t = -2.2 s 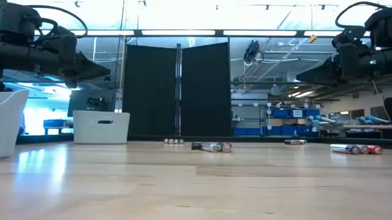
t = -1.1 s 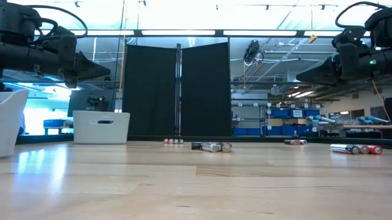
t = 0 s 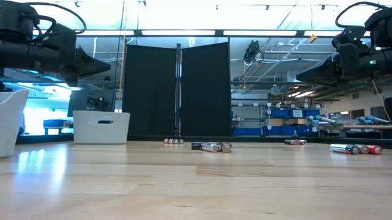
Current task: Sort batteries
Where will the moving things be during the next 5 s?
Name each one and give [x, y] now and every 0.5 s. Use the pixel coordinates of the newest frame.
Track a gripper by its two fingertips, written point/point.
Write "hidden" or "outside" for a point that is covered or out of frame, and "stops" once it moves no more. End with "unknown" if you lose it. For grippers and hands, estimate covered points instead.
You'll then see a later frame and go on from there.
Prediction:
robot's left gripper: [110, 67]/[110, 66] [115, 78]/[115, 77] [127, 56]/[126, 55] [160, 49]/[160, 49] [201, 105]/[200, 105] [185, 105]/[186, 104] [175, 110]/[176, 109] [181, 111]/[184, 110] [182, 128]/[184, 129] [179, 131]/[181, 132] [179, 132]/[181, 134]

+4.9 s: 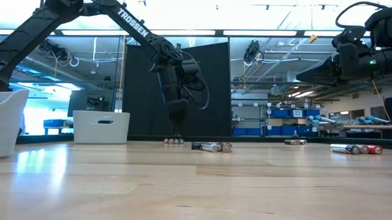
silver and black battery: [181, 141] [181, 141] [182, 141] [184, 141] [187, 141] [189, 141] [192, 141] [189, 141] [186, 121] [153, 98] hidden
silver and black battery: [176, 141] [176, 141] [176, 141] [176, 141] [175, 141] [175, 141] [175, 141] [175, 141] [170, 141] stops
robot's left gripper: [180, 132]/[181, 133] [181, 132]/[182, 133] [179, 139]/[180, 141] [179, 139]/[180, 141] [180, 139]/[187, 139] [186, 137]/[195, 137] [184, 141]/[192, 141] [183, 143]/[184, 143] [180, 117]/[181, 117] [149, 90]/[151, 90] [109, 114]/[111, 114]

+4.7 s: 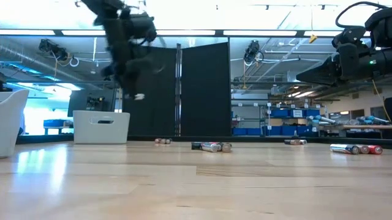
silver and black battery: [168, 141] [169, 141] [169, 141] [169, 141] [171, 141] [177, 141] [184, 141] [190, 141] [197, 142] [203, 142] [209, 142]
silver battery: [164, 141] [164, 141] [164, 141] [164, 141] [165, 141] [169, 141] stops
robot's left gripper: [126, 99]/[128, 99] [110, 122]/[112, 122] [104, 135]/[105, 135] [107, 126]/[112, 127] [149, 75]/[152, 74] [171, 67]/[172, 66] [178, 74]/[178, 73] [180, 70]/[180, 70] [180, 66]/[181, 66] [180, 71]/[181, 70] [180, 71]/[180, 71]
robot's right gripper: [296, 79]/[296, 80] [296, 79]/[296, 80] [296, 79]/[296, 80] [296, 79]/[296, 80] [296, 79]/[296, 80] [296, 76]/[296, 77] [295, 66]/[295, 67] [295, 69]/[295, 69] [294, 70]/[294, 71] [293, 77]/[293, 77] [296, 85]/[296, 89]

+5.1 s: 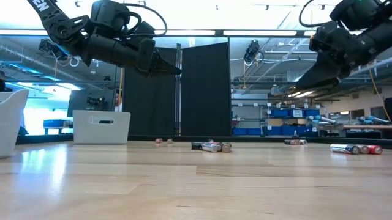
silver and black battery: [211, 142] [217, 142] [223, 142] [229, 142] [236, 142] [242, 142] [249, 142] [257, 142] [264, 142] [272, 142] [281, 142]
red battery: [369, 149] [369, 149] [369, 149] [369, 149] [369, 149] [370, 149] [374, 149] [372, 136] hidden hidden hidden
robot's left gripper: [180, 71]/[180, 71] [180, 74]/[180, 74] [180, 75]/[180, 75] [178, 79]/[179, 79] stops
robot's right gripper: [298, 86]/[297, 91] [330, 84]/[323, 92] [376, 121]/[353, 123] [384, 141]/[354, 136] [386, 152]/[353, 145] [389, 154]/[356, 147] [389, 153]/[363, 148] [390, 139]/[366, 136] outside outside outside

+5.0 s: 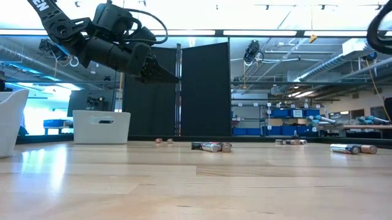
silver and black battery: [281, 142] [284, 142] [284, 142] [284, 142] [284, 142] [284, 142] [284, 142] [284, 142] [283, 142] [276, 142] [270, 142]
copper and black battery: [292, 142] [292, 142] [292, 142] [292, 142] [292, 142] [292, 142] [292, 142] [292, 142] [291, 142] [290, 142] [270, 120]
robot's left gripper: [178, 80]/[178, 80] [178, 80]/[178, 79] [180, 76]/[180, 76] [183, 61]/[183, 61] [183, 64]/[183, 64] [182, 65]/[182, 65] [182, 66]/[182, 65] [182, 66]/[182, 66] [182, 69]/[182, 69] [182, 68]/[182, 68] [190, 69]/[190, 69]
robot's right gripper: outside outside outside [365, 89]/[365, 89] [288, 119]/[292, 119] [289, 132]/[296, 132] [292, 141]/[299, 141] [294, 143]/[300, 143] [293, 148]/[298, 148] [293, 147]/[296, 146] [279, 126]/[281, 127]

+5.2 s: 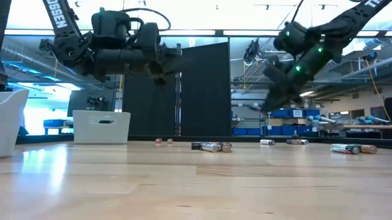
copper and black battery: [260, 109] [228, 57] [228, 45] [228, 34] [226, 29] [214, 16] [146, 26] [12, 42] hidden hidden hidden
robot's left gripper: [196, 59]/[196, 59] [203, 42]/[202, 37] [217, 32]/[216, 22] [231, 24]/[230, 15] [231, 22]/[231, 19] [221, 5]/[221, 3] [157, 27]/[156, 24] [9, 46]/[0, 41] outside outside outside
robot's right gripper: [258, 109]/[259, 111] [231, 60]/[232, 62] [229, 39]/[229, 42] [230, 36]/[229, 39] [230, 37]/[229, 40] [229, 38]/[229, 47] [229, 50]/[230, 53] [227, 66]/[227, 66] [223, 75]/[223, 75] stops

